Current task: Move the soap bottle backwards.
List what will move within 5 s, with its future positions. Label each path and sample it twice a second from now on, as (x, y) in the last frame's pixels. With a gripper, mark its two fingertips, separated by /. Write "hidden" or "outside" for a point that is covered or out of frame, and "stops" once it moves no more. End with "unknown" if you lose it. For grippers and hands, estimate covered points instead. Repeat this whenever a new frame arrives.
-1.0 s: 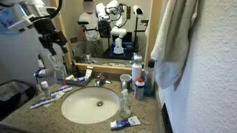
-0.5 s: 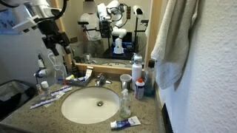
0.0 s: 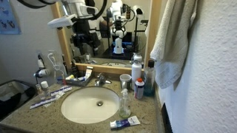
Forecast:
clear soap pump bottle: (125, 105) (125, 105) (125, 105) (125, 105) (125, 105) (125, 105) (124, 105) (118, 93) (111, 81) (108, 73) (110, 74)
gripper: (96, 55)/(84, 55) (117, 62)/(105, 59) (127, 77)/(116, 70) (129, 88)/(119, 80) (131, 96)/(121, 87) (129, 97)/(123, 92) (127, 95)/(123, 92) (124, 85)/(120, 83) (113, 70)/(110, 69) (108, 65)/(105, 64) (111, 67)/(108, 66)

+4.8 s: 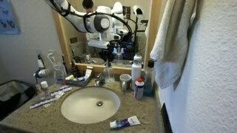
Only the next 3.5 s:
clear soap pump bottle: (109, 73) (111, 76) (112, 78) (114, 79) stops
gripper: (109, 66)/(106, 65) (111, 69)/(108, 68) (112, 69)/(110, 69) (114, 71)/(111, 70) (115, 72)/(111, 71) (118, 70)/(110, 68) (115, 63)/(106, 61) (104, 58)/(95, 55)

